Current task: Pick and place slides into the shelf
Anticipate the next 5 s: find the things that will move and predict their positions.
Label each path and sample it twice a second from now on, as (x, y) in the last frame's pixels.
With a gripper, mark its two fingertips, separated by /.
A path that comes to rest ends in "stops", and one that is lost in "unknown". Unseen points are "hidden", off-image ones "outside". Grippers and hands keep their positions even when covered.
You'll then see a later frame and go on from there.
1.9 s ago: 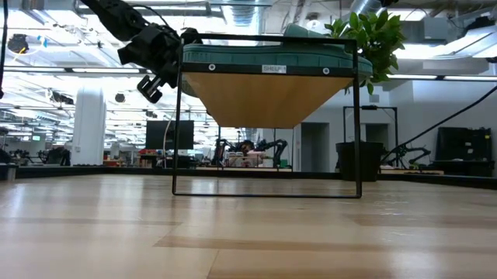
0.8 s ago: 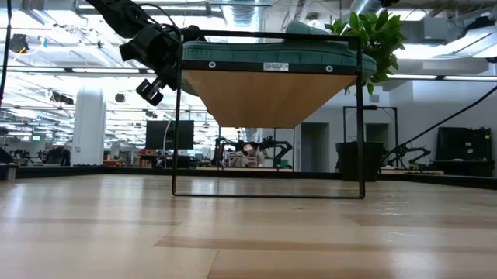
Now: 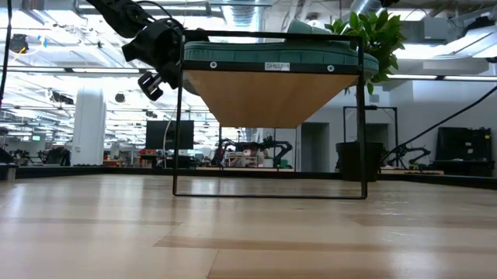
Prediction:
robot's left gripper: (208, 72)/(202, 78) (208, 73)/(202, 78) (215, 70)/(203, 77) (216, 88)/(204, 96) (212, 74)/(201, 84) (205, 72)/(194, 80) (208, 55)/(199, 62) (187, 3)/outside outside outside (171, 7)/outside
robot's right gripper: outside outside outside outside outside outside outside (365, 30)/(363, 44) (344, 24)/(344, 42) (335, 60)/(339, 65) (341, 73)/(341, 73)

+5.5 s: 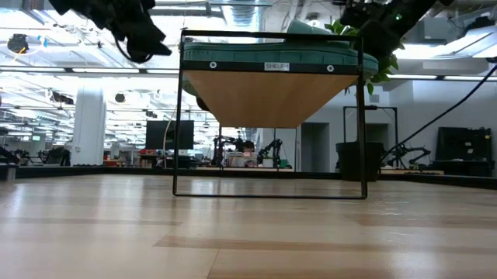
robot's left gripper: (170, 50)/(165, 38) (168, 58)/(163, 46) (169, 57)/(163, 46) (169, 57)/(163, 46) (168, 58)/(163, 47) (168, 58)/(163, 47) (168, 58)/(163, 47) (168, 58)/(163, 47) (168, 58)/(163, 47) (168, 58)/(163, 48) (172, 57)/(167, 48)
robot's right gripper: (339, 81)/(339, 81) (339, 85)/(339, 85) (337, 92)/(337, 92) (340, 74)/(340, 74) (339, 76)/(339, 76) (333, 81)/(333, 81) (337, 79)/(337, 79) (334, 79)/(334, 79) (330, 82)/(330, 82) (330, 92)/(330, 92) (337, 80)/(337, 80)

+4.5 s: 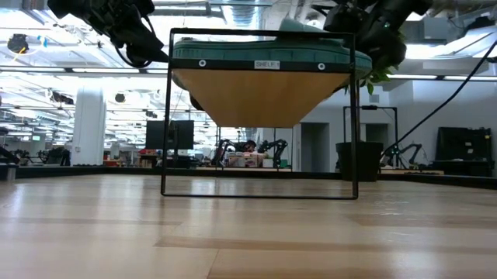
robot's left gripper: (168, 58)/(163, 48) (172, 57)/(167, 48) (193, 67)/(191, 61) (194, 68)/(191, 63) (191, 72)/(188, 67) (189, 74)/(186, 69) (189, 75)/(185, 70) stops
robot's right gripper: (330, 92)/(330, 92) (337, 80)/(337, 80) (328, 76)/(328, 76) (314, 88)/(314, 88) (304, 106)/(304, 106) (303, 106)/(303, 106) (299, 109)/(299, 109) (297, 108)/(297, 108) (298, 93)/(298, 93) (291, 61)/(291, 61) (293, 88)/(293, 88)

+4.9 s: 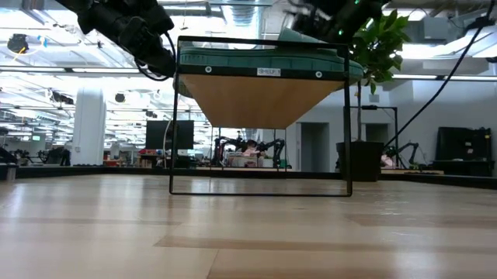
green slide sandal: (272, 57) (272, 57) (272, 57) (272, 57) (272, 57) (272, 57) (272, 57) (272, 57) (272, 57) (270, 56) (262, 52)
robot's right gripper: (293, 84)/(293, 84) (295, 79)/(295, 79) (286, 48)/(286, 48) (293, 69)/(293, 69) (304, 81)/(304, 81) (306, 74)/(306, 74) (303, 75)/(303, 75) (300, 68)/(300, 68) (304, 78)/(304, 78) (299, 76)/(299, 76) (299, 70)/(299, 70)

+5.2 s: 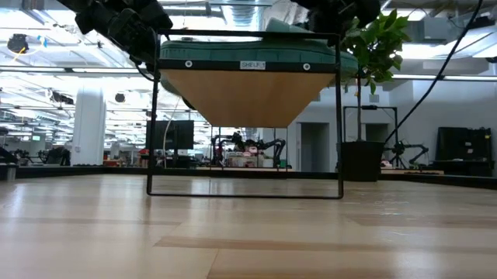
robot's left gripper: (183, 76)/(177, 68) (184, 74)/(177, 67) (189, 69)/(182, 62) (189, 69)/(182, 63) (190, 67)/(183, 61) stops
robot's right gripper: (298, 63)/(298, 63) (295, 73)/(295, 73) (280, 52)/(280, 52) (276, 52)/(276, 52) (271, 81)/(271, 81) (274, 81)/(274, 81) (263, 48)/(263, 48) (262, 91)/(262, 91) (265, 94)/(265, 94) (263, 105)/(263, 105) (264, 109)/(264, 109)

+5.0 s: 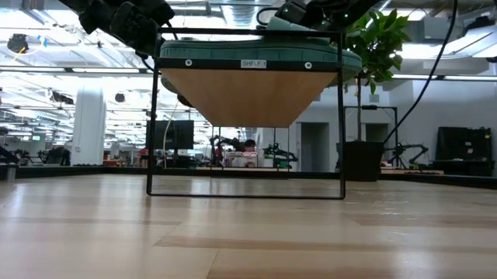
robot's left gripper: (190, 65)/(182, 58) (189, 67)/(181, 60) (189, 67)/(181, 60) (192, 62)/(184, 55) outside outside (132, 48)/(121, 35) (139, 76)/(134, 66) (138, 89)/(139, 81) (138, 95)/(140, 86) (138, 94)/(140, 86)
robot's right gripper: (264, 109)/(264, 109) (266, 92)/(266, 92) (261, 84)/(261, 84) (269, 31)/(269, 31) outside outside (387, 16)/(387, 16) (385, 57)/(385, 57) (394, 68)/(394, 68) (399, 69)/(399, 69) (399, 70)/(399, 70)

